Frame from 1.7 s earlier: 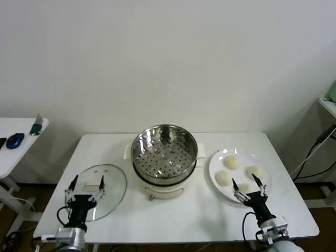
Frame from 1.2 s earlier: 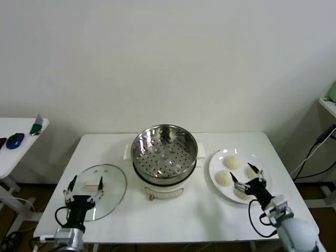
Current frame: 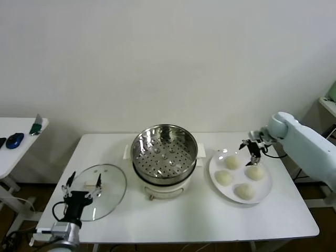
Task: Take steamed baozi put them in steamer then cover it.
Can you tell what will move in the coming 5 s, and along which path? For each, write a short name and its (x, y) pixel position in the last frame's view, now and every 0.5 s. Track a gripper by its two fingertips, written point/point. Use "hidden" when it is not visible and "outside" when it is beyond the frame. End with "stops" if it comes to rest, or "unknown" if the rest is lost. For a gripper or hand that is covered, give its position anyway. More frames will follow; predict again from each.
white baozi: (233, 162) (233, 162) (232, 162) (232, 161) (231, 152) (214, 132) (185, 128) (170, 136) (167, 144) stops
robot's right gripper: (240, 150)/(247, 166) (233, 153)/(239, 168) (230, 155)/(238, 169) (230, 155)/(236, 168) (229, 145)/(237, 157) (204, 121)/(218, 132) (169, 126)/(186, 130) (158, 139)/(175, 140) (159, 143)/(177, 143) (160, 138)/(179, 140) (187, 120)/(202, 133)

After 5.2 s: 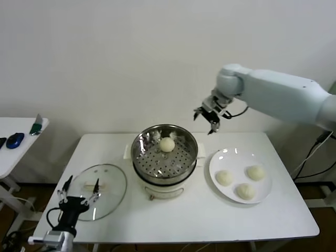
white baozi: (224, 178) (224, 178) (224, 178) (224, 178) (224, 176) (223, 167) (216, 146) (194, 127) (166, 139) (154, 152) (154, 158)
robot's right gripper: (205, 121)/(216, 137) (226, 150)/(232, 167) (228, 166)/(234, 183) (225, 169)/(230, 185) (224, 171)/(229, 186) (224, 166)/(228, 180) (219, 130)/(223, 144) (184, 110)/(186, 125) (159, 132)/(162, 147) (154, 149)/(158, 164) (155, 150)/(158, 167)

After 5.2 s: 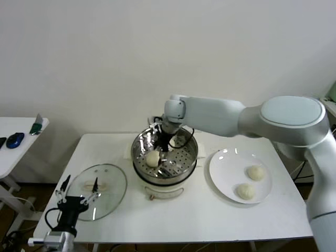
white baozi: (245, 191) (245, 191) (245, 191) (245, 191) (245, 191) (245, 191) (242, 188) (226, 153) (195, 135) (174, 150) (173, 158)
robot's left gripper: (70, 175)/(96, 177) (69, 175)/(95, 177) (66, 177)/(93, 179) (66, 180)/(93, 181) (65, 183)/(92, 185) (65, 185)/(92, 186) (65, 185)/(92, 186) (67, 186)/(93, 187) (66, 187)/(93, 188) (64, 190)/(91, 191) (64, 190)/(91, 191)
robot's right gripper: (158, 146)/(162, 163) (187, 134)/(195, 151) (227, 152)/(236, 169) (242, 172)/(252, 190) (243, 181)/(253, 198) (242, 184)/(251, 199) (239, 179)/(248, 193) (218, 142)/(233, 152) (183, 131)/(201, 135) (164, 156)/(182, 157) (162, 169)/(181, 168)

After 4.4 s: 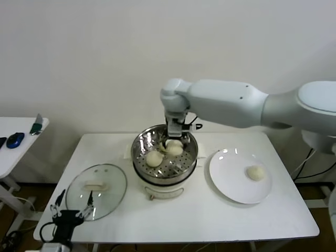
white baozi: (174, 148) (173, 157) (171, 165) (171, 171) stops
white baozi: (256, 173) (256, 173) (256, 173) (256, 173) (256, 173) (256, 173) (255, 173) (255, 173) (248, 162) (239, 148) (217, 137)
robot's left gripper: (64, 189)/(91, 190) (64, 190)/(91, 191) (64, 190)/(90, 190) (65, 188)/(91, 189) (67, 186)/(93, 187) (67, 189)/(93, 190) (65, 190)/(92, 191) (65, 190)/(92, 191) (65, 190)/(92, 191) (67, 189)/(94, 191) (76, 188)/(103, 191)
robot's right gripper: (165, 151)/(184, 152) (162, 168)/(181, 167) (161, 168)/(182, 167) (173, 144)/(193, 149) (220, 132)/(233, 148) (251, 154)/(259, 171) (258, 163)/(265, 180) (255, 164)/(261, 181) (255, 166)/(260, 180) (246, 149)/(249, 163) (211, 120)/(213, 134)

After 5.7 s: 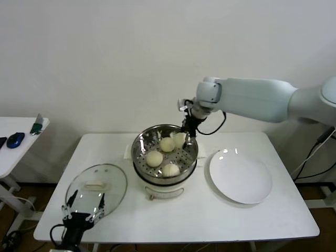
white baozi: (181, 140) (181, 153) (182, 156) stops
robot's left gripper: (77, 190)/(103, 193) (78, 190)/(104, 193) (78, 189)/(103, 192) (76, 187)/(102, 190) (74, 183)/(100, 187) (74, 176)/(99, 181) (72, 172)/(94, 183) (81, 174)/(90, 188) (90, 177)/(94, 191) (93, 171)/(97, 184) (95, 168)/(98, 181)
robot's right gripper: (182, 135)/(184, 149) (183, 147)/(186, 161) (181, 146)/(185, 162) (178, 137)/(182, 154) (174, 112)/(172, 131) (197, 102)/(184, 117) (226, 117)/(209, 127) (250, 144)/(232, 150) (258, 153)/(239, 159) (258, 157)/(239, 162) (258, 159)/(239, 165)

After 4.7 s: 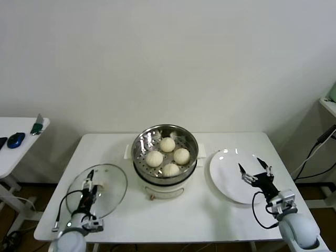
glass lid with white handle: (96, 192) (96, 192) (96, 192) (92, 192) (82, 187) (70, 171) (101, 162) (125, 158) (148, 153) (166, 150) (165, 152)
robot's left gripper: (94, 170)/(98, 184) (95, 166)/(98, 179) (96, 170)/(99, 177) (97, 174)/(97, 175) (86, 167)/(87, 168) (72, 149)/(73, 150) (101, 139)/(101, 141) (136, 131)/(136, 133) (160, 125)/(160, 126) (169, 128)/(169, 130) (166, 130)/(166, 132)
robot's right gripper: (258, 158)/(239, 163) (257, 161)/(238, 166) (256, 162)/(237, 168) (256, 162)/(237, 168) (260, 160)/(241, 166) (259, 157)/(241, 163) (258, 155)/(240, 162) (264, 157)/(246, 164) (269, 160)/(250, 166) stops

